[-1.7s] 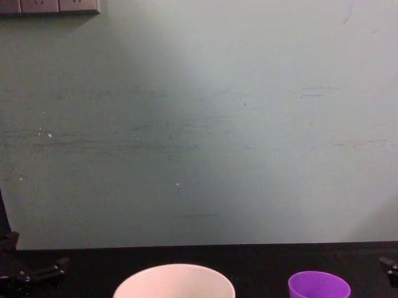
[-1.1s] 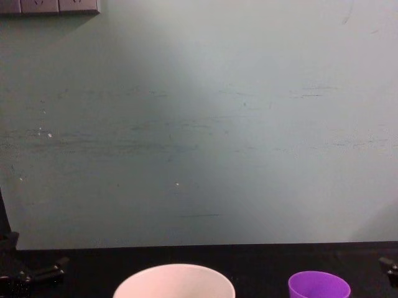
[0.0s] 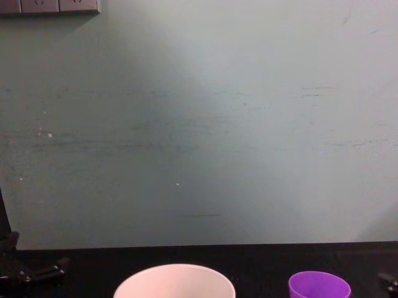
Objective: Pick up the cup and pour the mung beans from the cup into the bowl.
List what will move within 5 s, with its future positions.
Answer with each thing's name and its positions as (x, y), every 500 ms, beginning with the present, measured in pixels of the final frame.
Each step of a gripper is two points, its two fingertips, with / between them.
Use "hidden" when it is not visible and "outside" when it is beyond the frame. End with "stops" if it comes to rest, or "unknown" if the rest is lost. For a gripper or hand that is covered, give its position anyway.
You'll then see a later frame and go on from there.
purple cup: (319, 291) (319, 291) (319, 291) (319, 291) (319, 291) (318, 286) (317, 275) (313, 232) stops
robot's right gripper: (381, 278)/outside outside outside/(370, 294) outside/(342, 288) outside/(331, 284) outside/(325, 284) (285, 268)/(320, 251) (281, 215)/(316, 203) stops

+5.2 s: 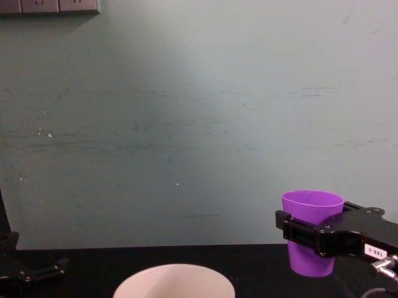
purple cup: (312, 232) (312, 232) (312, 232) (312, 232) (312, 232) (312, 232) (300, 220) (266, 199) (230, 217) hidden (202, 230)
robot's right gripper: (280, 215)/(316, 203) (280, 215)/(316, 203) (280, 215)/(316, 203) (280, 215)/(316, 203) (280, 215)/(316, 203) (280, 215)/(316, 203) (267, 211)/(302, 189) (238, 213)/(262, 174) (215, 234)/(228, 187) (200, 248)/(202, 198) (192, 258)/(186, 209)

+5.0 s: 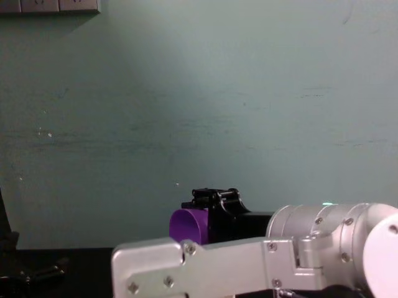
purple cup: (202, 230) (208, 237) (208, 238) (207, 242) (206, 245) stops
mung beans: hidden (197, 256) (197, 257) (194, 262) (192, 266) stops
robot's right gripper: (192, 258)/(186, 209) (196, 261)/(185, 213) (197, 261)/(186, 214) (196, 266)/(184, 219) (196, 270)/(182, 223) (198, 270)/(182, 224) (197, 268)/(182, 223) (195, 267)/(179, 222) stops

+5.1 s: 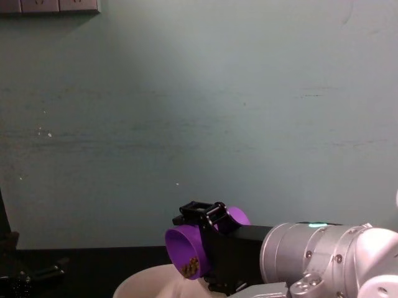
purple cup: (204, 244) (202, 242) (201, 240) (199, 238) (195, 238) (188, 239) (184, 236) (192, 213) (211, 177) (232, 159) (250, 155)
robot's right gripper: (195, 268)/(178, 224) (194, 268)/(176, 224) (194, 265)/(172, 223) (192, 265)/(167, 225) (195, 261)/(164, 227) (188, 262)/(149, 241) (188, 266)/(148, 247) (183, 237)/(154, 201) (201, 199)/(200, 151) (213, 170)/(234, 130) (221, 159)/(252, 130)

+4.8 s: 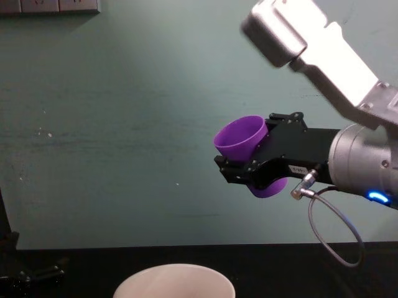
purple cup: (250, 155) (251, 155) (255, 163) (273, 205) (281, 237) (283, 263) (285, 275) (287, 279) stops
robot's right gripper: (221, 159)/(250, 128) (221, 159)/(251, 131) (225, 155)/(255, 125) (248, 195)/(279, 172) (256, 237)/(287, 221) (257, 261)/(288, 246) (258, 276)/(289, 258) (256, 279)/(298, 257) (253, 240)/(297, 220) (315, 204)/(360, 189) (347, 249)/(394, 227)

